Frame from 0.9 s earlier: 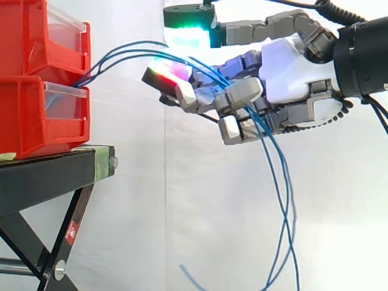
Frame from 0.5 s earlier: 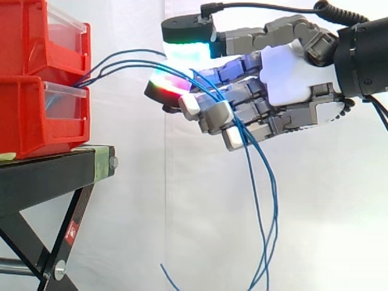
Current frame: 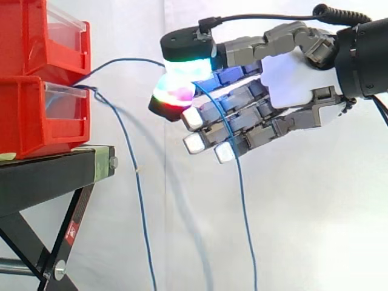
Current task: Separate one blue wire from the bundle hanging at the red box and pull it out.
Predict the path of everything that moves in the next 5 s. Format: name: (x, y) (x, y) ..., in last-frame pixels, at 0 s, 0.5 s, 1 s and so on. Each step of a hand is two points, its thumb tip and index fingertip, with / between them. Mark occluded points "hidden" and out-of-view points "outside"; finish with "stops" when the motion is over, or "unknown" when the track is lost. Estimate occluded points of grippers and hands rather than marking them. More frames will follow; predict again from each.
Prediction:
blue wire: (213, 101) (212, 112) (213, 114) (213, 115) (216, 123) (221, 140) (227, 156) (231, 147) (234, 131) (246, 112) (258, 95)
blue wire with tape marker: (133, 161) (132, 164) (127, 166) stops
blue wire: (170, 170) (139, 166) (136, 166) stops
five-fingered robot hand: (176, 72)/(175, 88) (178, 94)/(179, 106) (178, 99)/(179, 110) (178, 100)/(179, 111) (192, 115)/(192, 126) (225, 149)/(223, 162) (258, 183)/(254, 198) (295, 195)/(289, 211) (334, 201)/(325, 218) (317, 163)/(306, 183) (292, 121)/(280, 145)

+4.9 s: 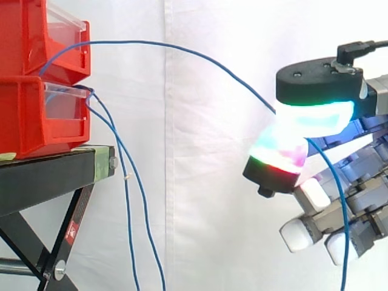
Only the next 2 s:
five-fingered robot hand: (293, 123)/(281, 147) (289, 112)/(276, 137) stops

